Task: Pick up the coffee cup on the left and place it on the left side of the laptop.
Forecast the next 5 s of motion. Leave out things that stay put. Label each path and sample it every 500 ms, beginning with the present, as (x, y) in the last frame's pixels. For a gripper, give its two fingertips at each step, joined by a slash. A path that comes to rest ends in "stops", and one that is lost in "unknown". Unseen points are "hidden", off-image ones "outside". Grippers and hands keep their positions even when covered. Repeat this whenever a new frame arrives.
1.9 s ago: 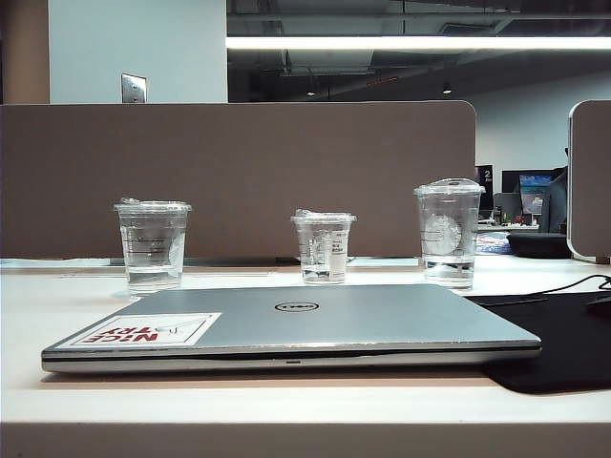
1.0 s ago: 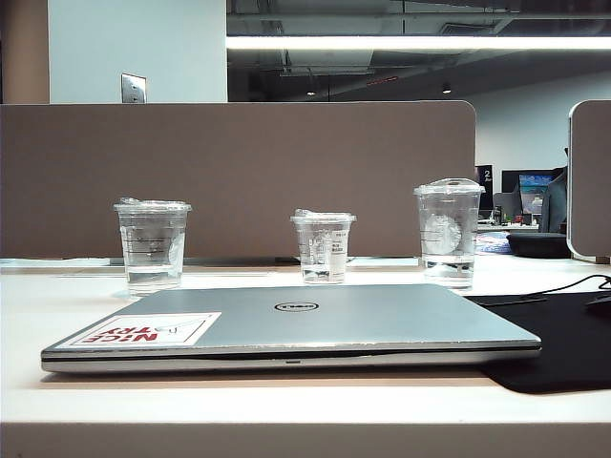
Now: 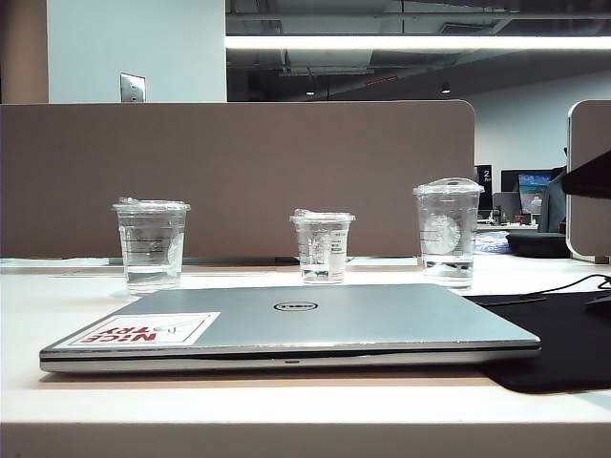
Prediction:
medium clear plastic lidded cup: (153, 247) (153, 247) (153, 247) (153, 247) (153, 247) (153, 247) (154, 247) (160, 246) (165, 245) (170, 245) (177, 244)
robot's left gripper: outside (59, 215)/(107, 214) (87, 254)/(133, 253) (99, 266)/(141, 268) (102, 286)/(143, 287) (112, 283)/(150, 284) (126, 283)/(161, 281) (135, 281)/(169, 279) (148, 276)/(182, 277) (152, 276)/(186, 279) (157, 272)/(193, 278)

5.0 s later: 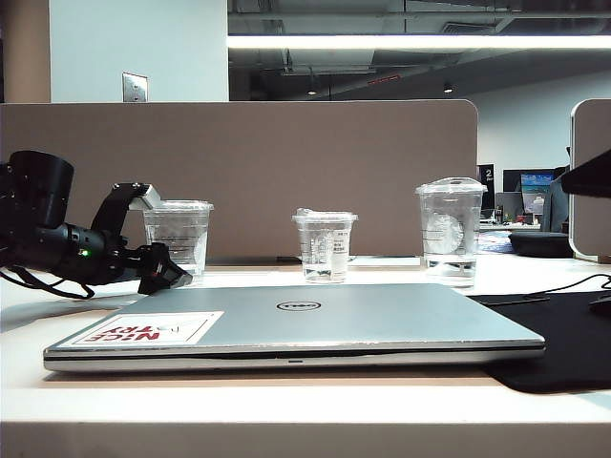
medium clear plastic lidded cup: (177, 244) (182, 244) (192, 242) (190, 243) (187, 244) (186, 242) (177, 223) (117, 207) (82, 185) (41, 203) (44, 236)
robot's left gripper: (158, 271)/(194, 278) (165, 266)/(201, 273) (174, 265)/(210, 271) (176, 265)/(208, 270) (176, 265)/(204, 269) (179, 262)/(200, 265) (172, 242)/(194, 246) (115, 227)/(140, 229) (75, 208)/(105, 210) (31, 231)/(66, 231) (37, 273)/(72, 273)

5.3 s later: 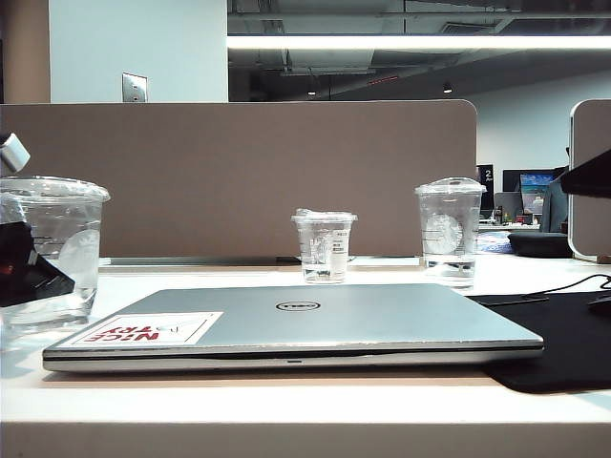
medium clear plastic lidded cup: (46, 253) (59, 260) (68, 261) stops
robot's left gripper: (32, 281)/(68, 281) (27, 304)/(75, 307) (23, 316)/(81, 318) (5, 310)/(65, 299) (44, 176)/(46, 176) (23, 88)/(26, 86) outside outside outside outside outside
robot's right gripper: (572, 183)/(572, 183) (572, 183)/(572, 183) (572, 183)/(572, 183) (572, 183)/(572, 183) (563, 181)/(563, 181) (569, 139)/(569, 139) stops

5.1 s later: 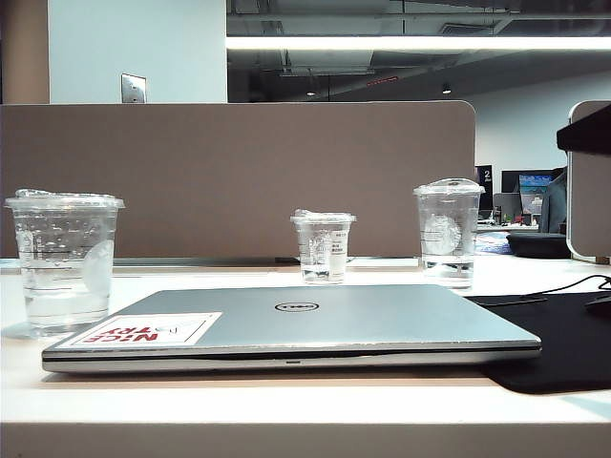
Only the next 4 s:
robot's right gripper: (569, 141)/(569, 141) (569, 141)/(569, 141) (569, 141)/(569, 141) (569, 141)/(569, 141) outside outside outside outside outside

